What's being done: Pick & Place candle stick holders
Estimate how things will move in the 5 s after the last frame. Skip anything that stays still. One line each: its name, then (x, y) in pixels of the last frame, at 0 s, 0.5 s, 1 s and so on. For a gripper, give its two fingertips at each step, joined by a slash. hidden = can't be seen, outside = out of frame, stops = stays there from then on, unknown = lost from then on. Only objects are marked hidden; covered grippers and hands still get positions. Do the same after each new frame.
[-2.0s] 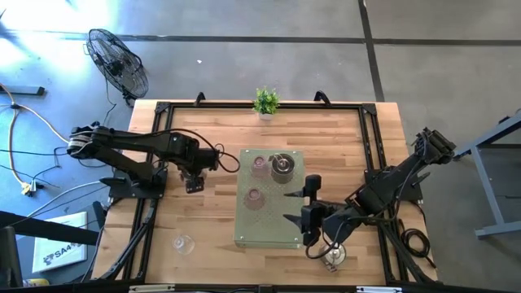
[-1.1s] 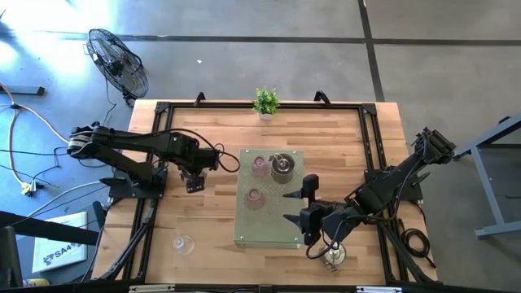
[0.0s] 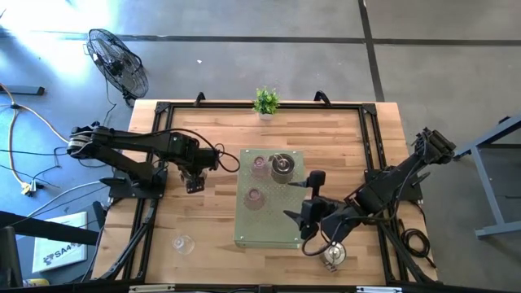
metal and glass candle holder: (199, 172) (200, 172) (205, 172) (216, 173) (230, 174) (245, 176) (252, 175) (258, 174) (263, 172) (267, 173) (289, 186)
robot's left gripper: (197, 161)/(200, 180) (197, 163)/(200, 181) (203, 159)/(205, 180) (209, 161)/(210, 183) (222, 160)/(221, 184) (241, 164)/(238, 189) (256, 165)/(253, 190) (262, 162)/(258, 188) (264, 164)/(260, 190) (269, 162)/(264, 190) (234, 164)/(228, 197)
robot's right gripper: (283, 210)/(288, 184) (287, 229)/(284, 202) (278, 224)/(277, 196) (269, 198)/(273, 172) (266, 193)/(271, 167) (261, 190)/(266, 163) (259, 192)/(263, 165) (255, 190)/(260, 163) (257, 187)/(263, 163) (260, 182)/(267, 159) (287, 194)/(299, 170)

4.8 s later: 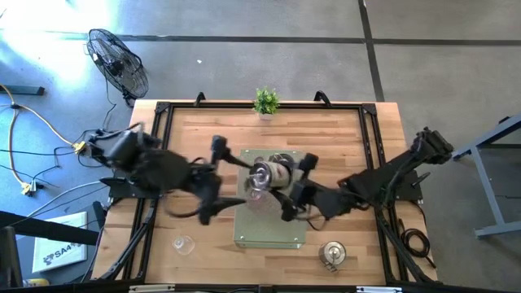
metal and glass candle holder: (269, 175) (319, 203) (323, 202) (318, 191) (303, 200) (296, 198) (290, 196) stops
robot's left gripper: (254, 167)/(247, 199) (213, 143)/(215, 175) (201, 150)/(207, 177) (194, 163)/(194, 189) (197, 175)/(194, 200) (199, 176)/(195, 202) (199, 177)/(195, 203) stops
robot's right gripper: (269, 187)/(278, 163) (314, 211)/(329, 186) (316, 214)/(329, 191) (313, 202)/(323, 181) (301, 213)/(304, 190) (296, 211)/(296, 189) (288, 210)/(287, 189) (287, 207)/(286, 186) (285, 206)/(284, 185) (287, 213)/(284, 191) (285, 206)/(282, 184)

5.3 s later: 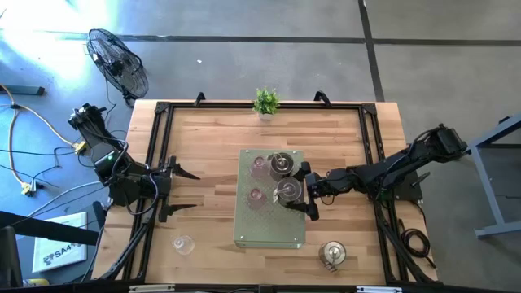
robot's left gripper: (201, 180)/(197, 205) (202, 181)/(199, 206) (202, 181)/(199, 206) (202, 181)/(199, 206) (202, 181)/(199, 206) (199, 202)/(189, 226) (191, 202)/(187, 226) (177, 226)/(180, 248) (173, 228)/(179, 249) (176, 234)/(183, 254) (180, 229)/(185, 251)
robot's right gripper: (285, 206)/(282, 184) (284, 206)/(281, 183) (285, 207)/(280, 183) (286, 207)/(281, 182) (290, 209)/(283, 183) (293, 215)/(283, 189) (303, 225)/(291, 198) (308, 230)/(294, 205) (309, 233)/(295, 208) (304, 227)/(292, 201) (304, 226)/(292, 201)

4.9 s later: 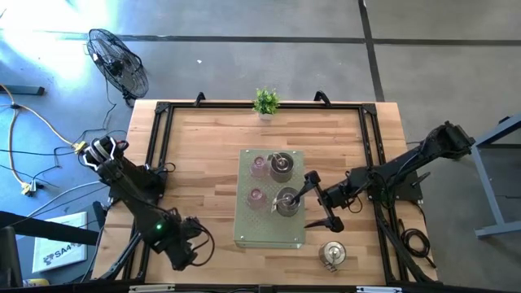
clear glass candle holder: hidden hidden hidden hidden hidden hidden hidden hidden (205, 229) (228, 235) (236, 233)
robot's left gripper: (180, 231)/(185, 252) (177, 226)/(184, 247) (172, 229)/(180, 248) (172, 231)/(179, 246) (174, 232)/(177, 241) (166, 225)/(170, 235) (177, 221)/(179, 231) (190, 218)/(190, 229) (201, 214)/(199, 226) (221, 221)/(216, 232) (242, 210)/(236, 220)

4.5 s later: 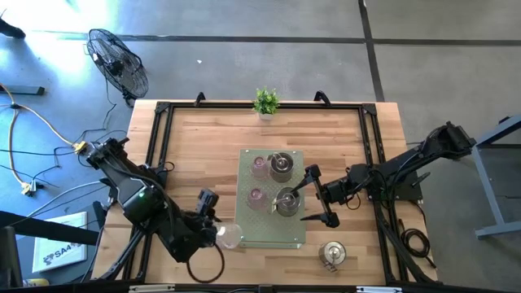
clear glass candle holder: (228, 235) (236, 233) (244, 230) (252, 228) (252, 227) (252, 226) (250, 225) (251, 223) (249, 221) (249, 222) (252, 225)
robot's left gripper: (221, 221)/(216, 232) (242, 210)/(236, 220) (250, 211)/(243, 221) (252, 216)/(245, 225) (251, 213)/(245, 223) (250, 209)/(244, 219) (245, 209)/(239, 219) (244, 206)/(239, 217) (244, 204)/(239, 215) (242, 204)/(237, 215) (245, 209)/(239, 220)

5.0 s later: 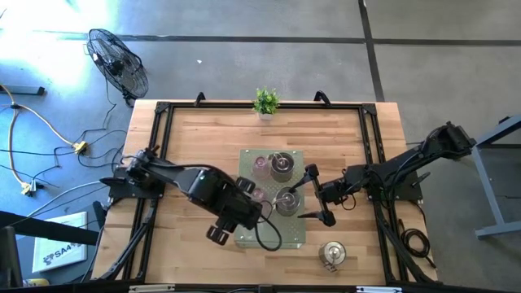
robot's right gripper: (297, 217)/(289, 191) (298, 217)/(289, 191) (313, 228)/(302, 201) (308, 250)/(293, 226) (287, 258)/(270, 235) (281, 250)/(265, 228) (278, 249)/(263, 226) (268, 245)/(258, 223) (265, 255)/(256, 231) stops

